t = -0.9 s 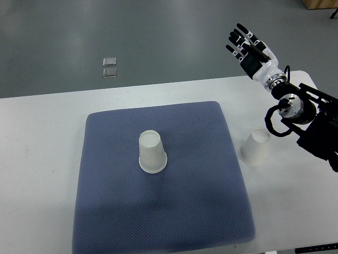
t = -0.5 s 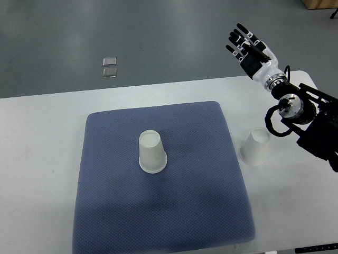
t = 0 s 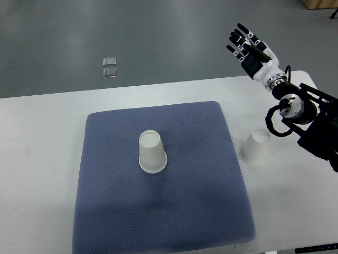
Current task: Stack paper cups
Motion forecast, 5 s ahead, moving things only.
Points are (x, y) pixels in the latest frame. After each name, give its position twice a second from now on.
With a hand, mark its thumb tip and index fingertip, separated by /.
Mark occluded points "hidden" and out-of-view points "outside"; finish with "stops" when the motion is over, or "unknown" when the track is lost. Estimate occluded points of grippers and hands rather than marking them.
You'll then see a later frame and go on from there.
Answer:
black and white robot hand: (232, 36)/(238, 24) (231, 35)/(238, 23) (233, 35)/(240, 19) (242, 79)/(233, 48) (268, 131)/(245, 114) (266, 141)/(244, 126) (264, 151)/(242, 135) (260, 154)/(240, 138) (257, 154)/(239, 140) (254, 153)/(239, 141) (252, 148)/(239, 137)

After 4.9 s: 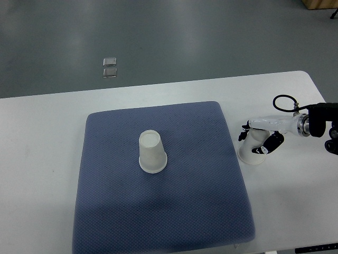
white paper cup: (253, 146) (250, 128) (212, 106) (173, 108) (154, 121) (151, 126) (148, 130) (150, 142) (152, 150) stops
black and white robot hand: (252, 151)/(239, 140) (249, 133)/(236, 122) (211, 111)/(195, 101) (173, 114)/(154, 106) (153, 127)/(134, 120) (150, 132)/(131, 125) (149, 137)/(129, 129) (150, 138)/(127, 129) (147, 121)/(121, 106) (157, 59)/(145, 35) (201, 23)/(205, 3)

